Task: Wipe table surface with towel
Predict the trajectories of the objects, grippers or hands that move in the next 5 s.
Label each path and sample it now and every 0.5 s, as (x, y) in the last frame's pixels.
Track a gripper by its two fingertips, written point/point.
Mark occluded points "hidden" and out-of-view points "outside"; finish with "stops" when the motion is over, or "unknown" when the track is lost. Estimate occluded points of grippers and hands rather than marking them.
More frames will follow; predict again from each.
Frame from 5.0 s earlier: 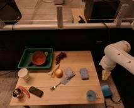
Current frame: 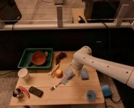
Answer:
blue-gray towel: (68, 76) (68, 76) (69, 76) (69, 75) (69, 75) (70, 75) (70, 75) (70, 75) (71, 75) (73, 74) (74, 71)
robot's right gripper: (77, 75)/(68, 64) (75, 76)/(66, 66) (74, 77)/(65, 67) (73, 78)/(64, 68) (73, 79)/(63, 70) (72, 80)/(62, 71) (70, 80)/(62, 73) (66, 78)/(64, 76) (67, 76)/(67, 76) (73, 74)/(72, 74) (72, 71)/(72, 70)

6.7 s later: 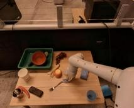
blue-gray towel: (68, 77) (72, 74) (71, 72) (67, 73) (69, 75) (74, 77) (74, 72) (71, 69) (72, 72) (73, 76) (77, 75)
robot's right gripper: (67, 79)/(67, 78) (73, 76)/(72, 75) (71, 71)/(70, 70) (65, 72)/(64, 72) (66, 77)/(66, 77) (75, 78)/(74, 77) (76, 71)/(76, 70) (69, 68)/(69, 68) (65, 73)/(64, 73) (69, 78)/(68, 78) (78, 76)/(77, 75)

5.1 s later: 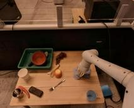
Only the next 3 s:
blue-gray towel: (78, 74) (74, 71) (70, 71) (67, 74) stops
robot's right gripper: (79, 75)/(78, 74) (76, 68)/(75, 68) (69, 70)/(68, 69) (67, 74)/(66, 74) stops

